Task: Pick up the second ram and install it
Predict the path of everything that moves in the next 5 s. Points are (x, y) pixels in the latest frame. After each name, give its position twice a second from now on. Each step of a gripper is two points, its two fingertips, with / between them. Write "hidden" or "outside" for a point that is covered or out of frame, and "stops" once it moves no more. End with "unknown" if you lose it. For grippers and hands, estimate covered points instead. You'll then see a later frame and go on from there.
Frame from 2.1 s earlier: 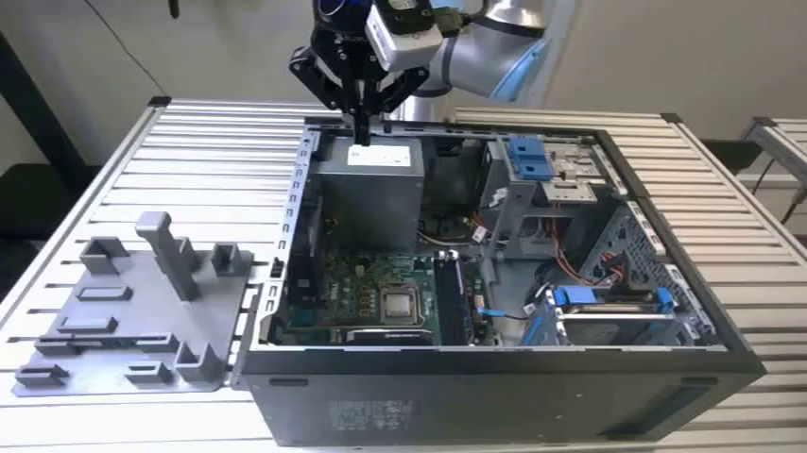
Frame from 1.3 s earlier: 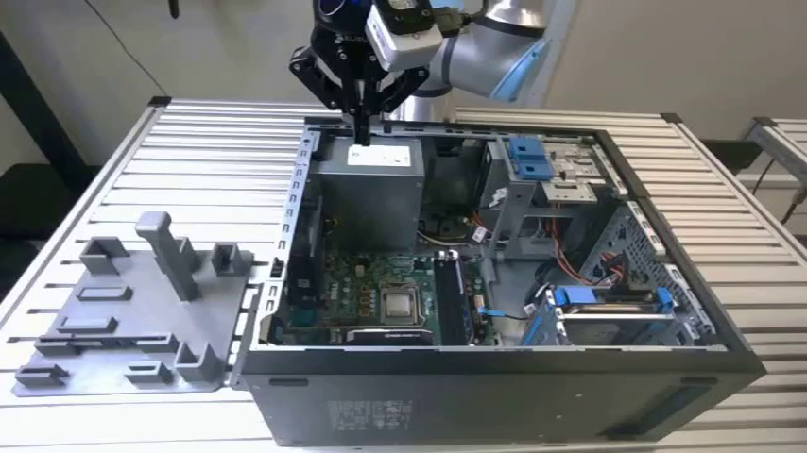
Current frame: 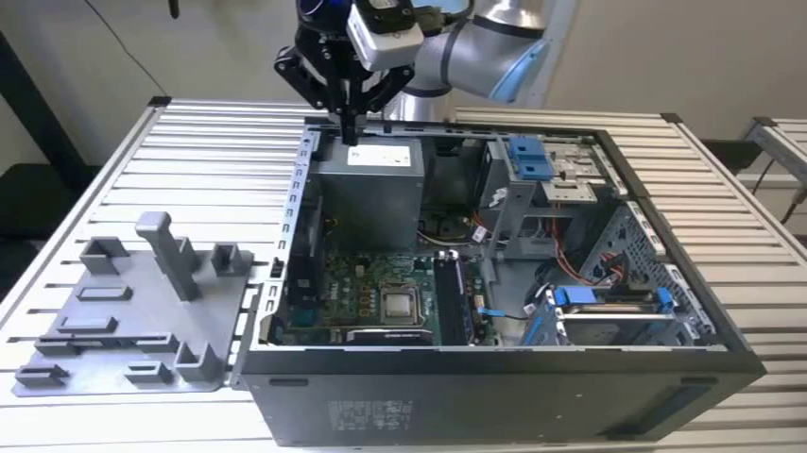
gripper: (348, 140)/(347, 140) (338, 140)/(338, 140) (323, 140)/(323, 140) (307, 140)/(307, 140) (290, 140)/(289, 140) (272, 140)/(271, 140) (253, 140)/(252, 140) (233, 141)/(232, 141) (212, 141)/(211, 141) (191, 141)/(190, 141) (170, 141)/(169, 141)

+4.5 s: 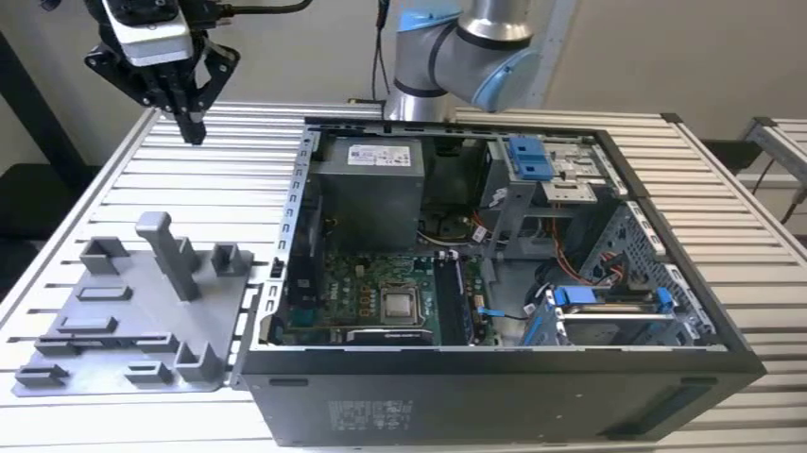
gripper: (191, 141)/(190, 141) (170, 141)/(169, 141) (149, 142)/(148, 142) (129, 142)/(128, 142) (110, 142)/(109, 142) (94, 142)/(94, 142) (85, 142)/(84, 142) (85, 142)/(84, 142) (84, 145)/(84, 145) (81, 151)/(80, 151) (75, 160)/(74, 160)

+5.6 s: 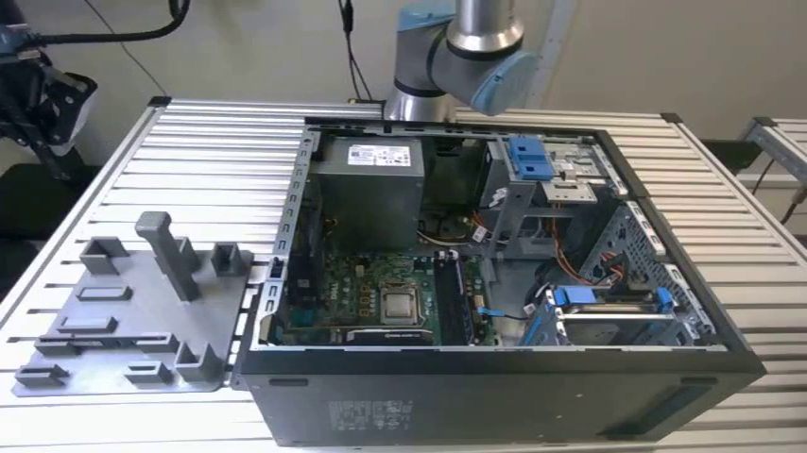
gripper: (62, 180)/(61, 180) (51, 196)/(50, 196) (38, 208)/(38, 208) (32, 213)/(31, 213) (29, 213)/(29, 213) (27, 213)/(27, 213) stops

